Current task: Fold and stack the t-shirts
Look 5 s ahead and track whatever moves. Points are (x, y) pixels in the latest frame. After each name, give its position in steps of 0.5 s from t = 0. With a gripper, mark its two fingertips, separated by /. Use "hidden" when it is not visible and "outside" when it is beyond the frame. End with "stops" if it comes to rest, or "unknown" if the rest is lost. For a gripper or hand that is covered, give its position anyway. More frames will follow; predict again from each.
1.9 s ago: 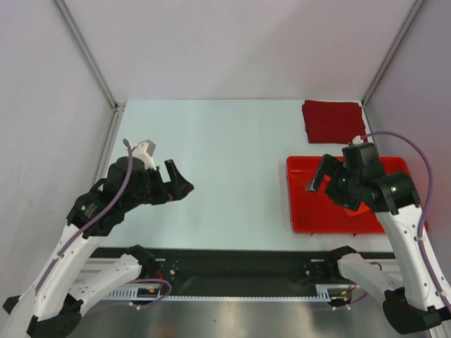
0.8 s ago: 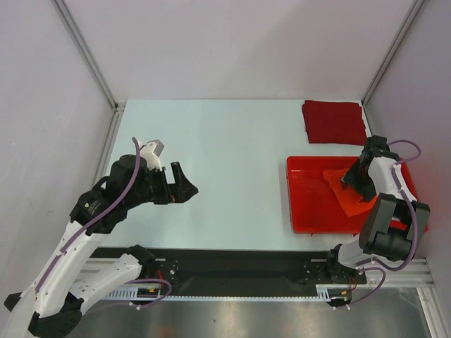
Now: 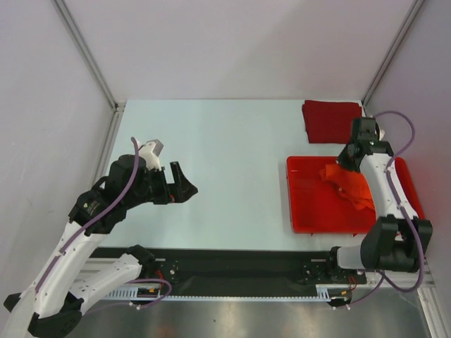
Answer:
orange t-shirt: (351, 184) (305, 161) (214, 163) (195, 180) (199, 185) (199, 185) (199, 185) (199, 185) (201, 182) (202, 179) (218, 180)
robot's left gripper: (174, 190)/(196, 189) (159, 179)/(180, 175) (116, 186)/(132, 179) (125, 185)/(144, 178) (152, 180)/(172, 173) (140, 187)/(158, 180) (145, 199)/(162, 192) (148, 197)/(166, 191) (148, 198)/(165, 192) (149, 193)/(165, 188) (163, 182)/(180, 178)
robot's right gripper: (343, 166)/(343, 166) (286, 108)/(286, 108) (182, 95)/(182, 95) (252, 110)/(256, 112) (245, 157)/(258, 155) (191, 185)/(199, 181) (202, 192)/(210, 183) (207, 187)/(208, 186) (204, 161)/(204, 161) (197, 132)/(197, 132) (277, 93)/(277, 93)

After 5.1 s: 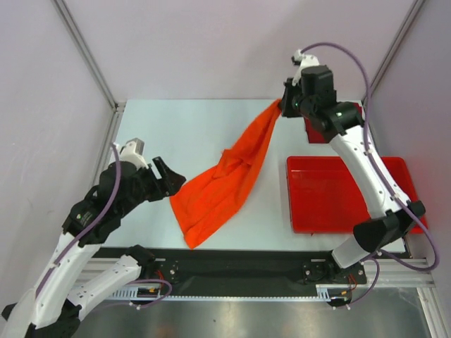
orange t-shirt: (222, 181) (230, 184) (232, 187) (232, 187) (232, 186) (231, 181) (219, 184) (223, 196) (223, 196) (223, 196) (220, 192)
robot's left gripper: (167, 182)/(184, 177) (188, 210)/(203, 207) (184, 236)/(193, 234) (185, 232)/(191, 231) (189, 232)/(193, 231) (183, 223)/(183, 223) (139, 193)/(139, 193) (134, 195)/(134, 195) (136, 201)/(136, 201) (139, 203)/(139, 203) (141, 202)/(141, 202)
robot's right gripper: (280, 105)/(280, 105) (296, 125)/(296, 125) (287, 134)/(287, 134) (285, 135)/(285, 135) (285, 136)/(285, 136) (277, 145)/(277, 145) (276, 162)/(276, 162) (256, 194)/(274, 189) (205, 196)/(215, 191) (209, 194)/(217, 190) (213, 191)/(214, 191)

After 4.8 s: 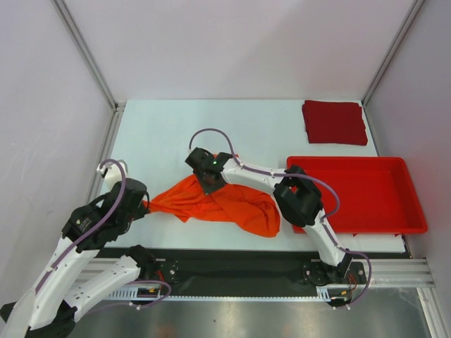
orange t-shirt: (223, 196) (214, 184) (200, 156) (196, 157) (210, 161) (207, 98) (199, 57) (198, 76) (197, 92) (199, 86) (201, 81)
robot's left gripper: (140, 202)/(140, 202) (140, 196)/(140, 196) (105, 149)/(105, 149) (3, 128)/(3, 128) (57, 101)/(57, 101) (114, 40)/(114, 40) (72, 7)/(72, 7) (79, 42)/(79, 42) (70, 24)/(70, 24) outside (80, 2)/(80, 2)
robot's right gripper: (209, 192)/(214, 189) (214, 177)/(214, 177) (287, 85)/(287, 85) (335, 65)/(335, 65) (320, 50)/(320, 50) (285, 20)/(285, 20) outside (300, 12)/(300, 12) outside outside outside

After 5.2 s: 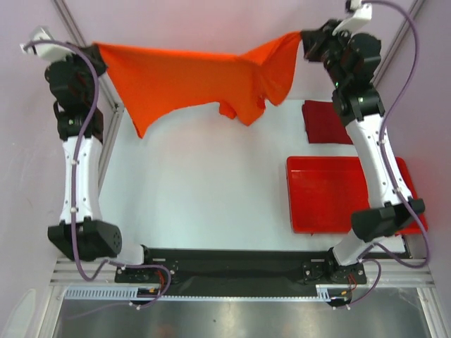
orange t-shirt: (202, 79) (204, 142) (206, 175) (208, 192) (208, 194) (208, 196) (208, 200) stops
robot's left gripper: (94, 44)/(94, 44) (120, 160)/(120, 160) (118, 202)/(118, 202) (100, 210)/(113, 188) (134, 156)/(141, 151) (148, 164)/(152, 162) (142, 193)/(145, 189) (128, 166)/(136, 159) (122, 159)/(129, 152) stops
robot's right gripper: (302, 32)/(302, 32) (262, 156)/(262, 156) (255, 244)/(255, 244) (245, 220)/(259, 216) (237, 137)/(248, 137) (244, 150)/(252, 150) (250, 179)/(260, 178) (251, 130)/(264, 130) (252, 145)/(260, 145) (247, 148)/(256, 148) (251, 143)/(262, 143)

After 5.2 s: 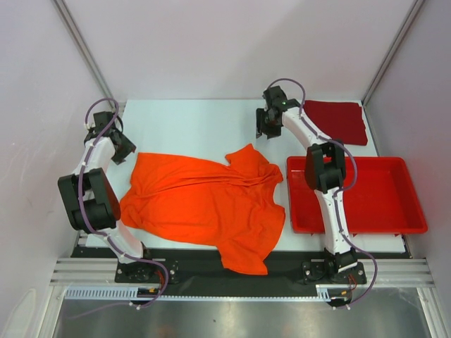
robot's left gripper: (125, 159)/(132, 152) (125, 159)/(133, 152) (126, 160)/(133, 153) (127, 161)/(135, 154) (127, 160)/(135, 153) (127, 161)/(135, 153) (127, 161)/(137, 151) (130, 152)/(138, 147) (135, 153)/(143, 149) (137, 157)/(143, 153) (139, 154)/(139, 154)
robot's right gripper: (257, 138)/(267, 138) (251, 142)/(257, 142) (239, 151)/(242, 151) (245, 144)/(248, 144) (256, 139)/(261, 139) (253, 143)/(259, 143) stops

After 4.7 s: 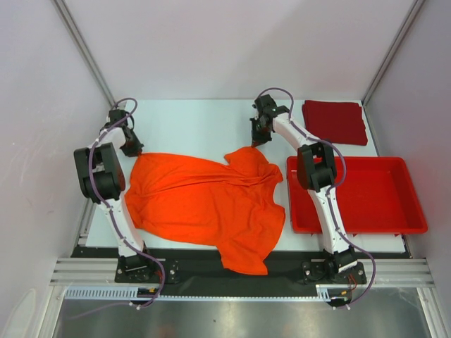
orange t-shirt: (209, 201) (209, 199) (207, 192) (206, 181) (201, 164) (197, 138) (194, 143) (184, 168) (189, 124) (187, 128) (187, 172)
robot's left gripper: (139, 155)/(140, 154) (134, 148)/(134, 148) (123, 131)/(123, 131) (119, 132)/(119, 132) (103, 124)/(103, 124) (70, 105)/(70, 105) (26, 112)/(26, 112) (50, 111)/(50, 111) (52, 100)/(52, 100) (18, 95)/(18, 95) (42, 96)/(42, 96)
robot's right gripper: (253, 146)/(253, 146) (259, 130)/(259, 130) (263, 106)/(263, 106) (261, 91)/(261, 91) (268, 78)/(268, 78) (293, 63)/(293, 63) (361, 78)/(361, 78) (294, 67)/(294, 67) (285, 64)/(285, 64) (354, 80)/(354, 80) (307, 62)/(307, 62)

